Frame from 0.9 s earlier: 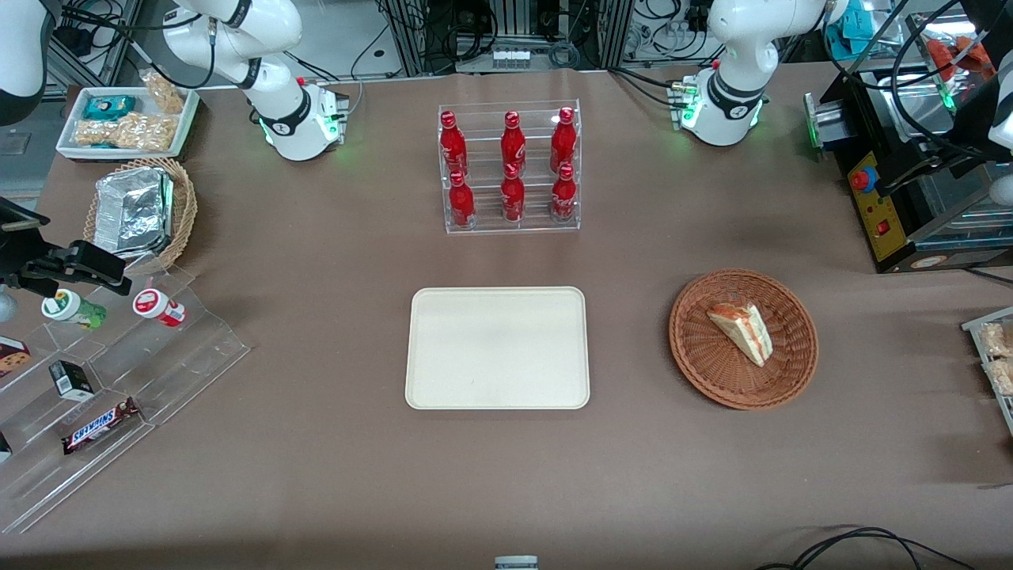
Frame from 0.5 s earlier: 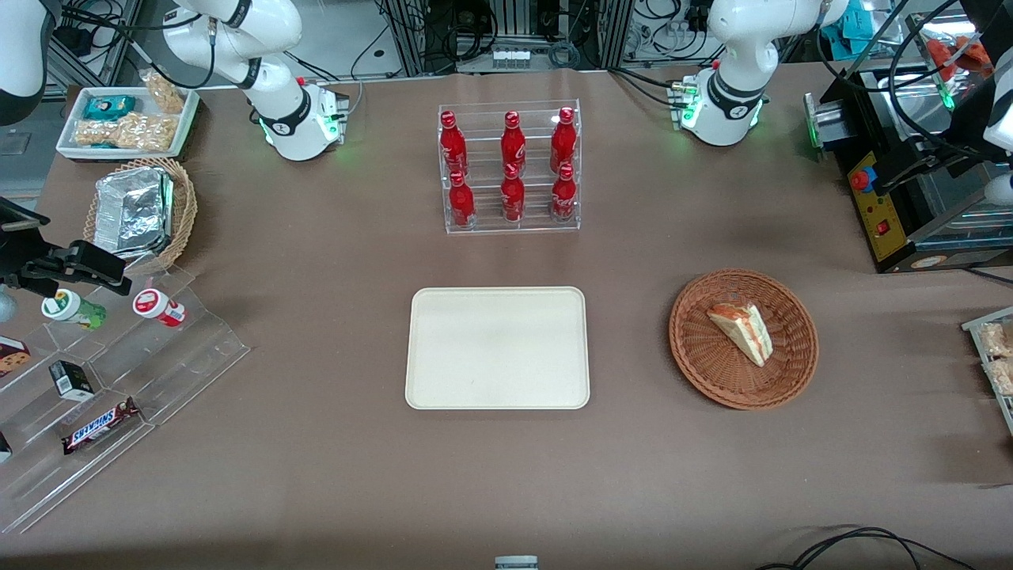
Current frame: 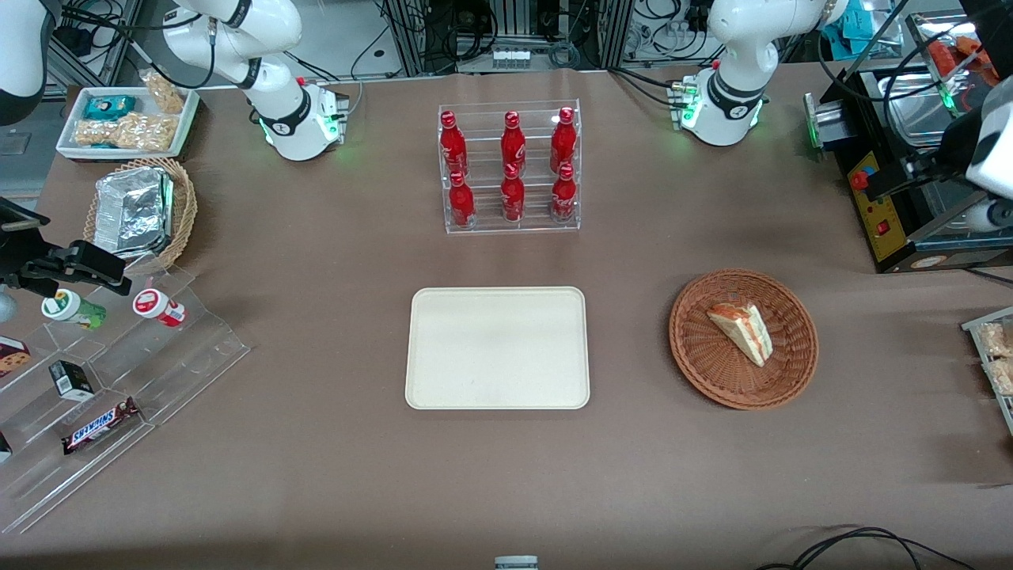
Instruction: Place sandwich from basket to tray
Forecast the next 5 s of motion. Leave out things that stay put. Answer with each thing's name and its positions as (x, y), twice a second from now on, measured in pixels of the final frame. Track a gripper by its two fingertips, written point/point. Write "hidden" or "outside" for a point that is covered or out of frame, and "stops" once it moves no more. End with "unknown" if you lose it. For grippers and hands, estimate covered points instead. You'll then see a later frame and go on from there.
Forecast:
triangular sandwich: (742, 331) (742, 331) (742, 331) (742, 331) (742, 331) (742, 331) (743, 332) (744, 335) (708, 336) (655, 336) (563, 333)
gripper: (870, 195)/(934, 177) (866, 219)/(923, 199) (819, 290)/(862, 264) (774, 342)/(807, 311) (754, 344)/(784, 315) (737, 344)/(765, 316) (729, 333)/(759, 307) (735, 327)/(748, 314) (738, 328)/(745, 322) (667, 317)/(674, 315) (549, 305)/(556, 305)

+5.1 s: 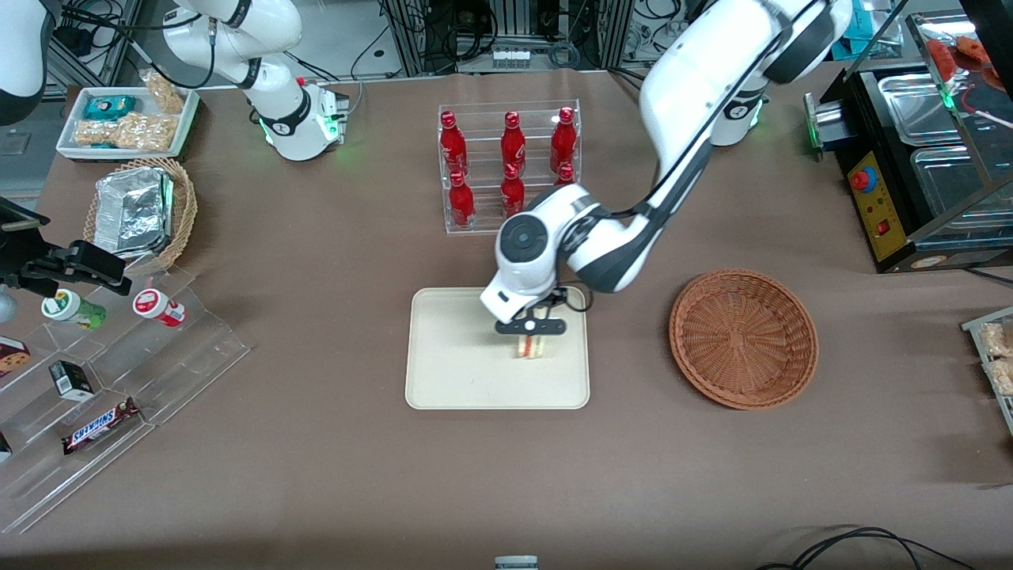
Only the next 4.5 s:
triangular sandwich: (532, 332) (511, 345) (500, 348) stops
gripper: (530, 308)/(537, 308) (511, 326)/(518, 326) (497, 330)/(505, 329) (479, 335)/(514, 331) (510, 319)/(558, 309) (694, 246)/(755, 236) (808, 206)/(876, 190) (843, 168)/(915, 163) (861, 166)/(933, 161) (854, 187)/(923, 178)

